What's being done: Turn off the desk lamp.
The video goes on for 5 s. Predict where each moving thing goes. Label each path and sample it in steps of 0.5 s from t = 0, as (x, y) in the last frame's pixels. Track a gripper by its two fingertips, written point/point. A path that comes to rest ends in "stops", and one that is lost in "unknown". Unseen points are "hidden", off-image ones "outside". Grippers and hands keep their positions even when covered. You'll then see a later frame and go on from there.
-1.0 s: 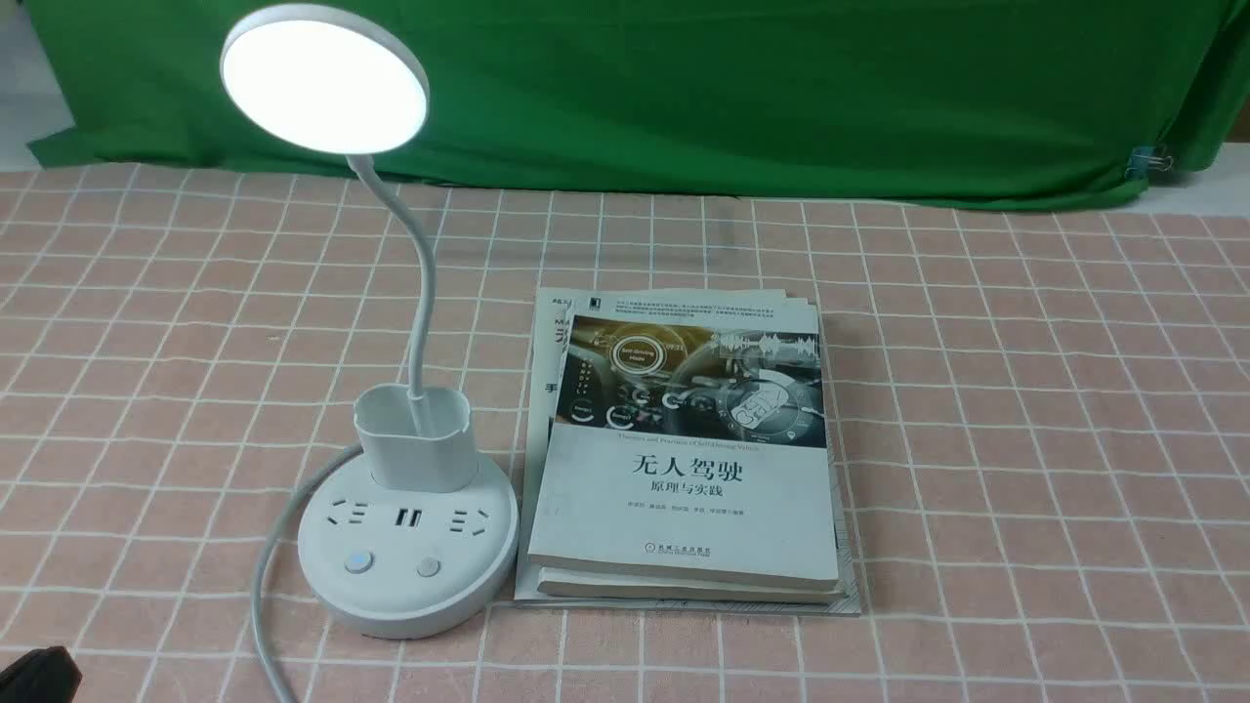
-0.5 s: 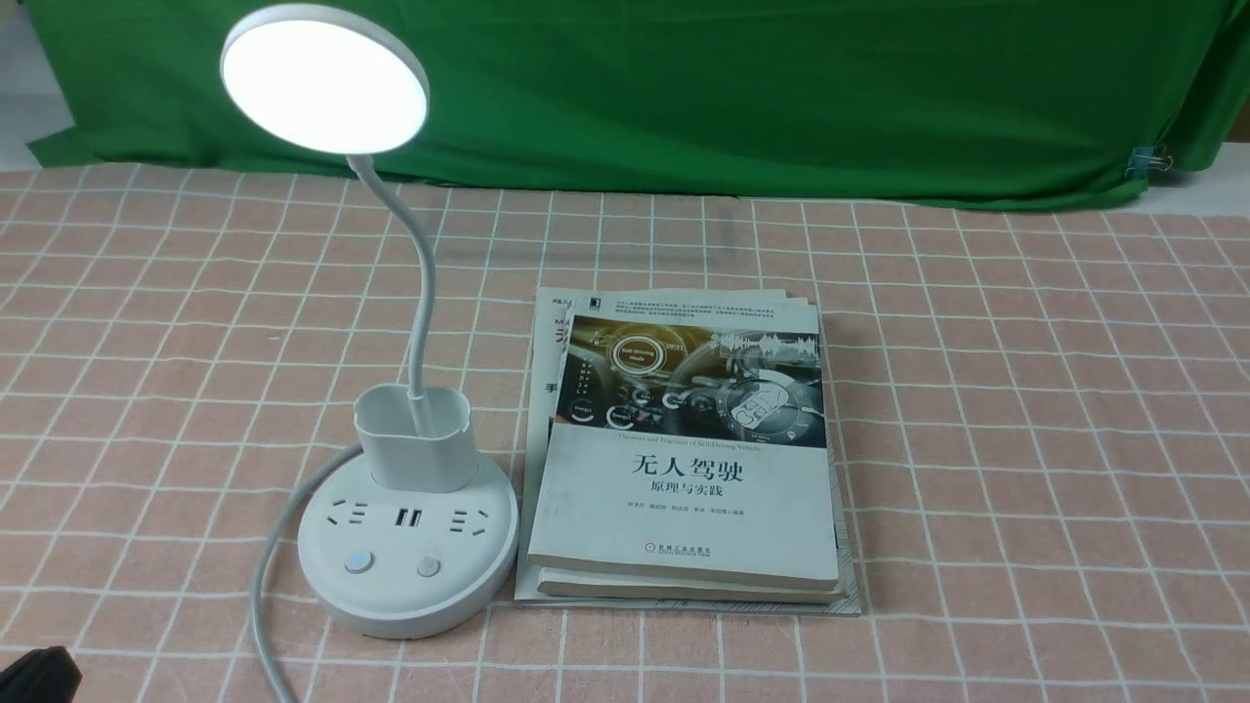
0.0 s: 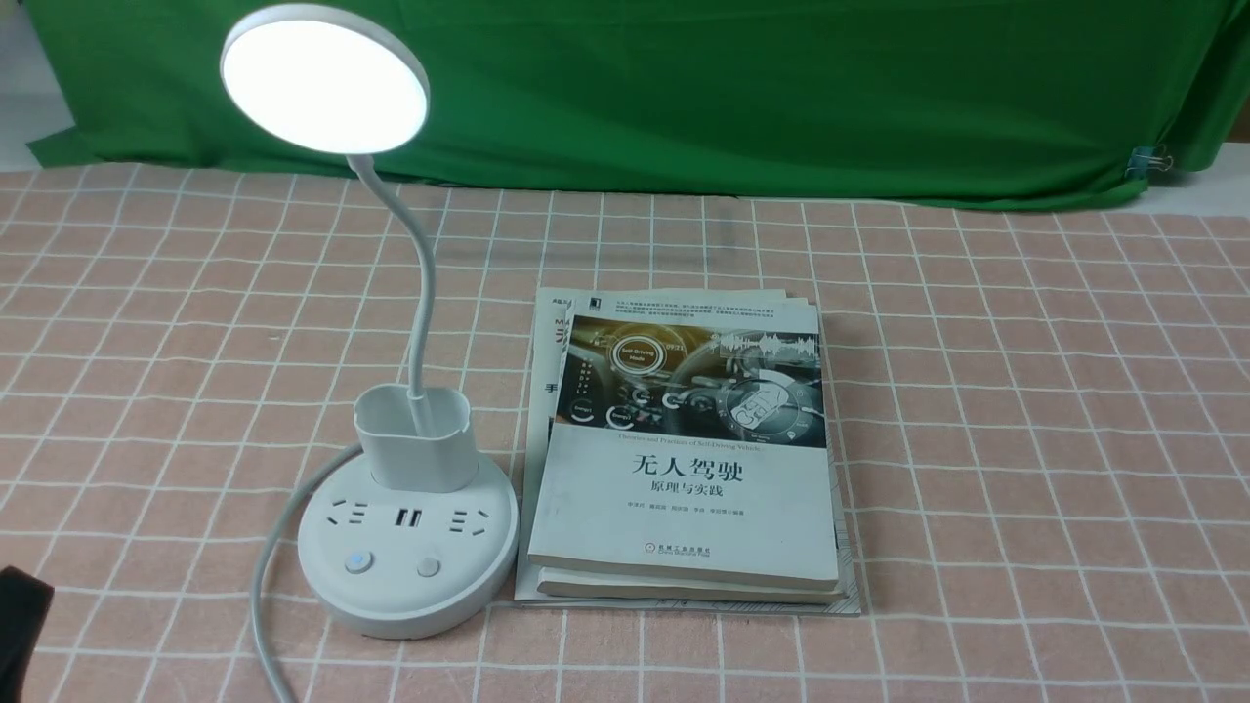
robot's left gripper: outside (53, 476)/(54, 476) (346, 540)/(346, 540) (453, 519)/(454, 519) (452, 522)/(453, 522) (447, 486)/(447, 487) (453, 521)/(454, 521) (445, 495)/(446, 495) (345, 497)/(346, 497) (211, 576)/(212, 576) (189, 584)/(190, 584)

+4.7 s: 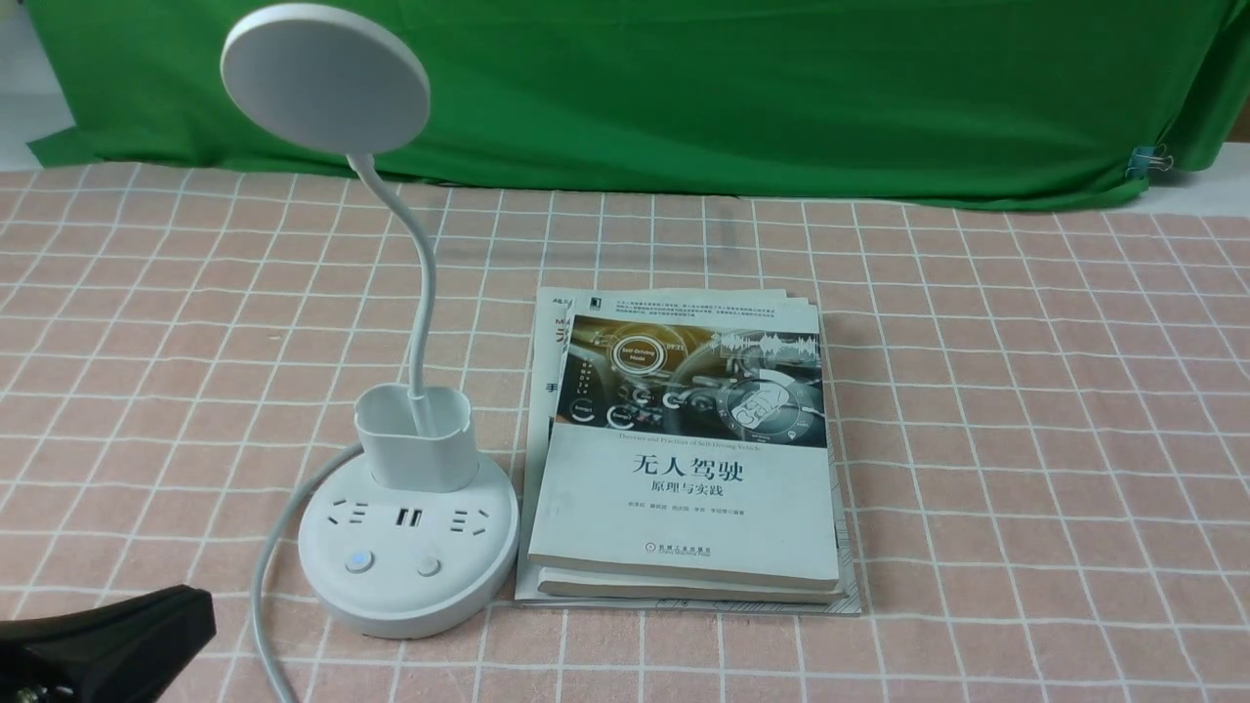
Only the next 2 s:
robot's left gripper: (198, 577)/(199, 578) (112, 569)/(113, 569) outside (21, 635)/(22, 634) (13, 635)/(14, 635)

